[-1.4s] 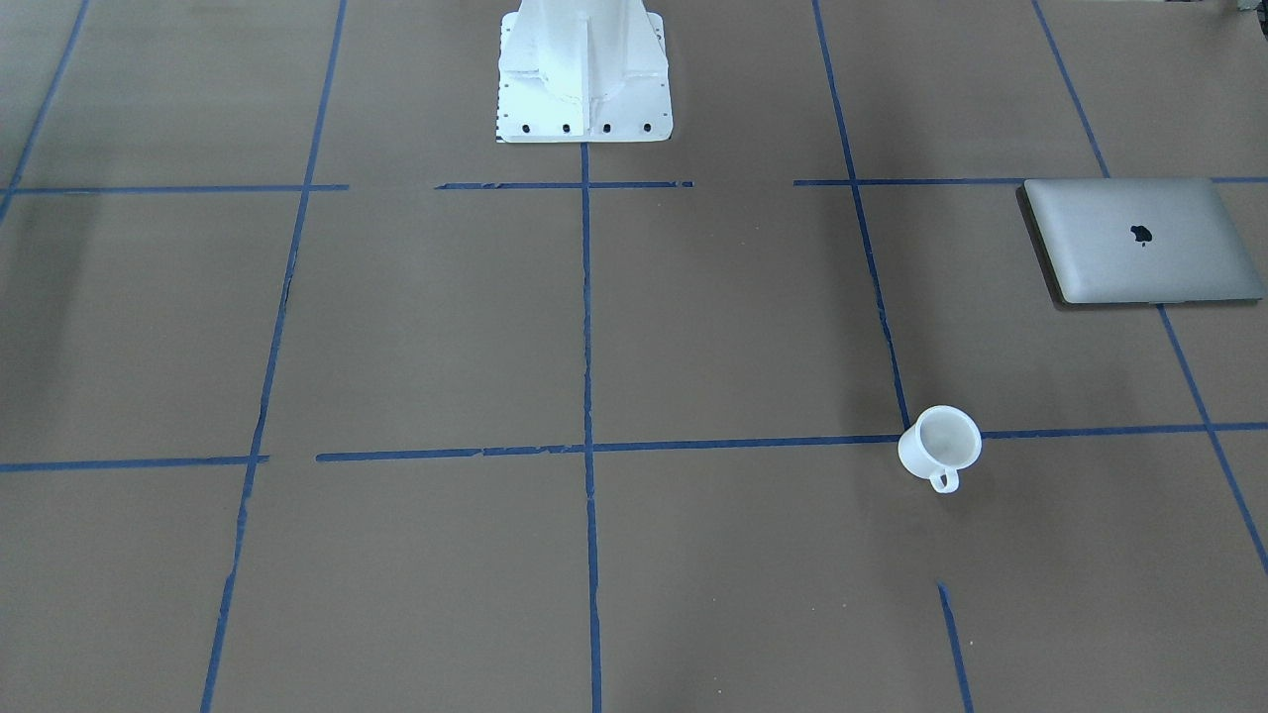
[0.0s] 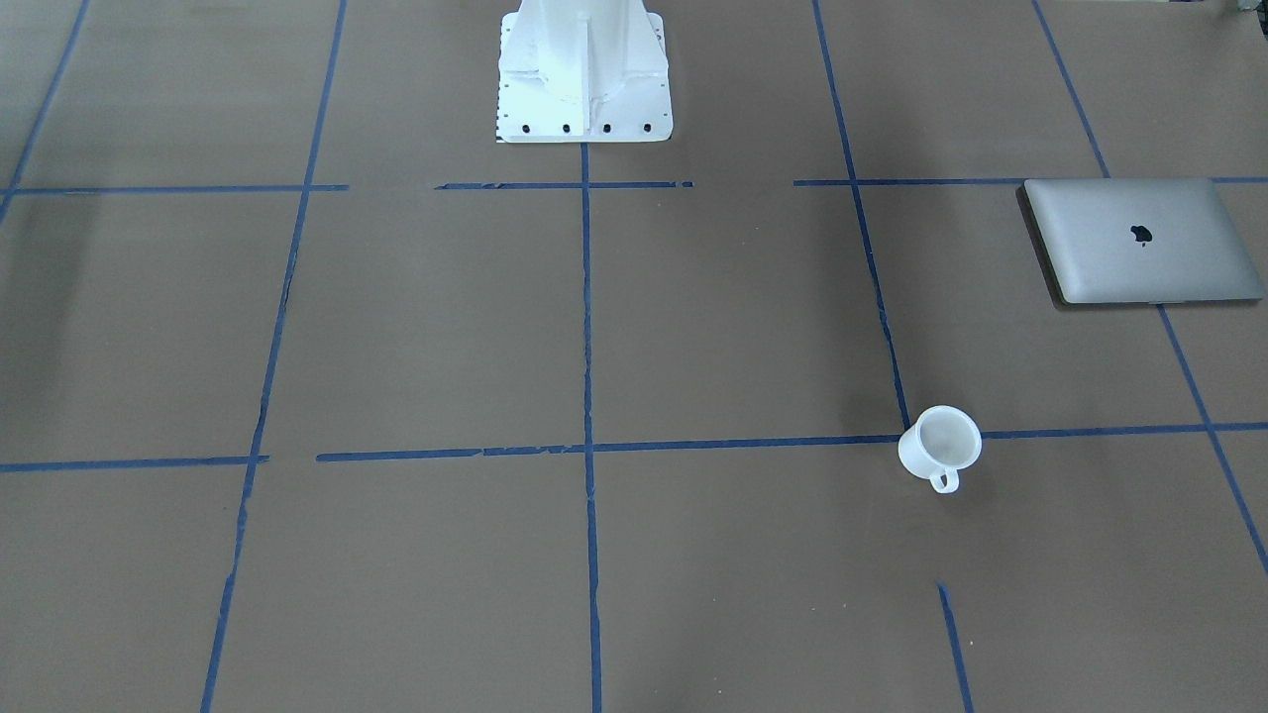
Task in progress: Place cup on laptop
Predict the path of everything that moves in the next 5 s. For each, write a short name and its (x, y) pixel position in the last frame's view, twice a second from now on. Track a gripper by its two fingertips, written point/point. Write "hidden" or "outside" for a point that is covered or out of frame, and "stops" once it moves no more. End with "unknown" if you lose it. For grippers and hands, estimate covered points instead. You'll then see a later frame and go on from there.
white cup: (939, 446) (939, 446) (939, 446) (939, 446) (939, 446) (944, 443) (953, 436) (962, 430) (1037, 343) (1116, 251) (1149, 217)
robot's left gripper: outside (1250, 273)/(1178, 258) (1124, 364)/(1052, 357) (1071, 450)/(997, 454) (1018, 477)/(949, 486) (979, 475)/(917, 483) (948, 479)/(927, 481) (968, 477)/(956, 478) (1042, 393)/(1031, 393) (1125, 278)/(1115, 278) (1164, 246)/(1154, 247)

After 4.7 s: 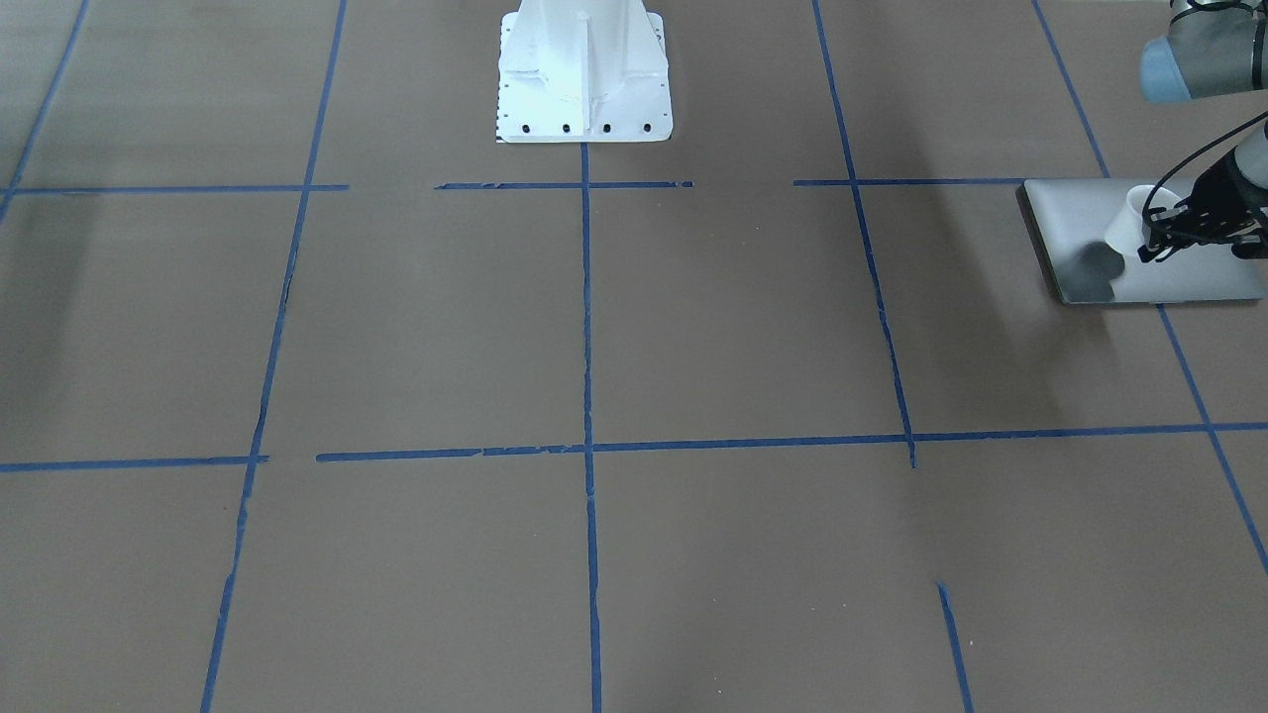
robot's left gripper: (1146, 260)/(1136, 260) (1166, 245)/(1156, 246) (1164, 246)/(1154, 246) (1170, 247)/(1149, 248) (1231, 242)/(1170, 243) outside outside outside outside outside outside

